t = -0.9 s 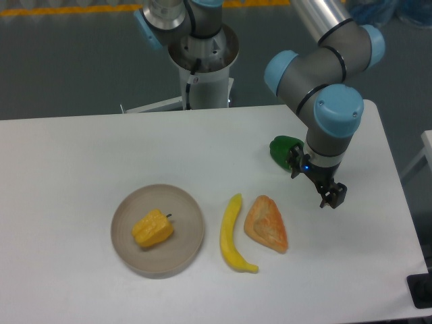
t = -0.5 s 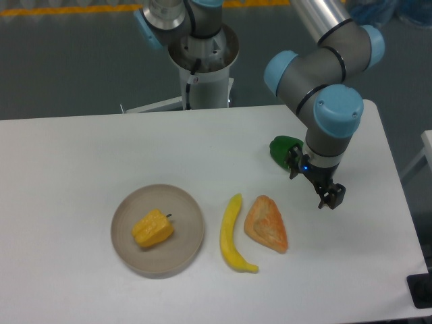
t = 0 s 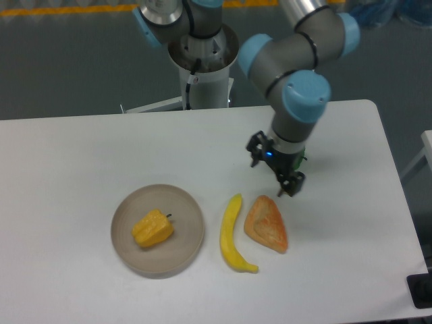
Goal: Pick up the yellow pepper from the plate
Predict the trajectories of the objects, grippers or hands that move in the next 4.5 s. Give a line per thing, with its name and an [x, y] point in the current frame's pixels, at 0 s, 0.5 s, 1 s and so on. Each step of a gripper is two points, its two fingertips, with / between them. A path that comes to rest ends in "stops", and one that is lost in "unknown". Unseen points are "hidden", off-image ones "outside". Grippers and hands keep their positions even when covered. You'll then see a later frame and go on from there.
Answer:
yellow bell pepper: [153, 228] [153, 228] [153, 228] [152, 229] [150, 229] [149, 230] [164, 222] [196, 208] [260, 182] [284, 172]
gripper: [281, 194]/[256, 167] [217, 189]/[193, 162] [198, 200]/[173, 174] [183, 211]/[157, 188] [175, 232]/[146, 211] [168, 236]/[141, 214] [156, 225]/[151, 221] [205, 207]/[199, 203] [276, 178]/[271, 174] [295, 172]/[291, 168]

